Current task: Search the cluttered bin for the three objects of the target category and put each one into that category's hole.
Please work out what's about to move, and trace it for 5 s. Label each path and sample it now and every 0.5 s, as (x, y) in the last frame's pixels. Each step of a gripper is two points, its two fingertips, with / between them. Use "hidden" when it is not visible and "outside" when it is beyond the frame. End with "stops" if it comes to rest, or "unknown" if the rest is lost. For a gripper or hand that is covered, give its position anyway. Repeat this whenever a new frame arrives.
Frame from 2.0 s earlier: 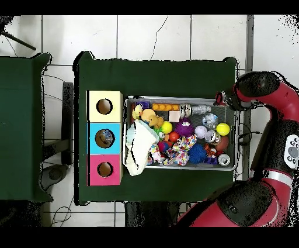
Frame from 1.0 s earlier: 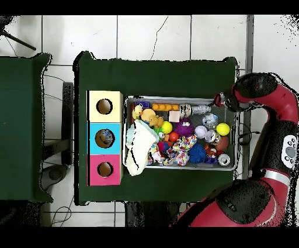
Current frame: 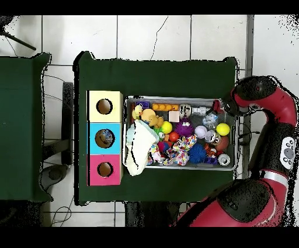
gripper: (209, 113)/(216, 113) (209, 115)/(216, 115) (209, 115)/(216, 116) (212, 114)/(219, 114) (214, 114)/(221, 113) (221, 119)/(227, 118) (224, 130)/(230, 129) (228, 146)/(233, 145) (227, 154)/(230, 153) (221, 149)/(225, 147) (219, 144)/(224, 142)

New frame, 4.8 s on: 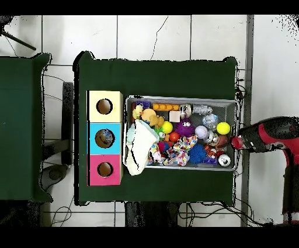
yellow ball: (223, 128) (223, 128) (223, 128) (223, 128) (223, 128) (223, 128) (223, 128) (223, 130) (222, 132) (221, 132) (222, 136)
brown toy football: (221, 142) (221, 142) (221, 142) (221, 142) (221, 142) (221, 142) (221, 142) (222, 144) (222, 146) (222, 146) (224, 148)
gripper: (220, 146)/(225, 144) (216, 140)/(221, 137) (212, 131)/(217, 128) (216, 123)/(221, 121) (224, 112)/(230, 110) (225, 112)/(231, 110) (221, 120)/(227, 117) (215, 127)/(221, 125) (214, 126)/(220, 124) (212, 127)/(217, 125) (208, 131)/(213, 129)

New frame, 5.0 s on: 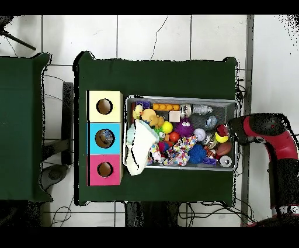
crushed clear plastic bottle: (211, 123) (213, 119) (213, 118) (214, 117) (217, 115) stops
gripper: (208, 131)/(213, 129) (206, 132)/(211, 129) (206, 131)/(210, 129) (207, 129)/(212, 127) (211, 124)/(217, 123) (213, 123)/(220, 123) (214, 122)/(221, 123) (214, 121)/(221, 123) (215, 120)/(220, 123) (216, 121)/(217, 123) (216, 123)/(216, 123)

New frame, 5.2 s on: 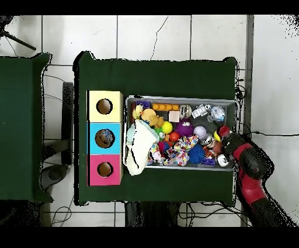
crushed clear plastic bottle: (216, 114) (216, 118) (215, 120) (213, 121) stops
gripper: (216, 123)/(216, 123) (216, 126)/(216, 126) (219, 130)/(219, 130) (233, 132)/(233, 132) (254, 141)/(254, 141) (250, 145)/(250, 145) (241, 145)/(241, 145) (241, 145)/(241, 145) (241, 146)/(241, 146) (240, 146)/(240, 146) (227, 147)/(227, 147)

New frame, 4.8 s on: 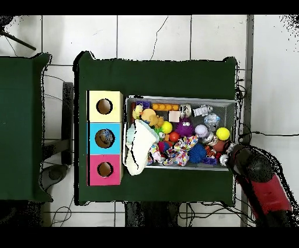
crushed clear plastic bottle: (213, 121) (213, 121) (213, 121) (213, 121) (213, 120) (214, 117) (222, 114) (220, 114) stops
crushed silver can: (210, 139) (210, 139) (210, 139) (210, 139) (209, 136) (209, 130) (214, 123) (212, 126) (211, 128) stops
white baseball: (201, 131) (201, 131) (201, 131) (201, 131) (200, 126) (199, 124) stops
gripper: (233, 146)/(233, 146) (222, 149)/(222, 149) (231, 152)/(231, 152) (226, 154)/(226, 154) (212, 147)/(212, 147) (209, 140)/(209, 140) (217, 132)/(217, 132) (230, 137)/(230, 137) (249, 139)/(249, 139) (265, 130)/(265, 130) (261, 124)/(261, 124)

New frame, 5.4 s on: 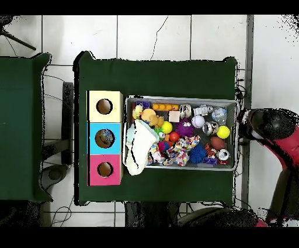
crushed clear plastic bottle: (219, 115) (219, 115) (219, 115) (219, 115) (220, 115) (220, 115) (219, 115) (216, 118) (209, 124) (200, 133) (195, 137)
crushed silver can: (211, 128) (211, 128) (211, 128) (211, 128) (211, 128) (211, 128) (210, 129) (208, 131) (204, 136) (199, 145) (195, 149)
gripper: (247, 116)/(247, 116) (238, 112)/(238, 112) (230, 112)/(230, 112) (219, 114)/(219, 114) (220, 112)/(220, 112) (221, 112)/(221, 112) (221, 113)/(221, 113) (215, 117)/(215, 117) (209, 125)/(209, 125) (197, 134)/(197, 134) (192, 138)/(192, 138)

